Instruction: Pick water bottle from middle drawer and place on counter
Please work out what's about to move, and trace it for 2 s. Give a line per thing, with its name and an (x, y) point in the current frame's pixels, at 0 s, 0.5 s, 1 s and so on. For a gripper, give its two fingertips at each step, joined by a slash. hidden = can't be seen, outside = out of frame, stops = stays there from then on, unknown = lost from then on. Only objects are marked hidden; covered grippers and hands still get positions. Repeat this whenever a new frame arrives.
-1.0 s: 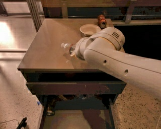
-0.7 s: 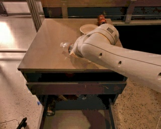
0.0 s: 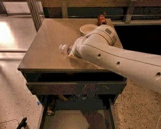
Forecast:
robot gripper: (71, 57)/(76, 48) (71, 57)/(76, 48) (70, 60)/(77, 45) (69, 63)/(79, 41) (67, 67)/(81, 37)

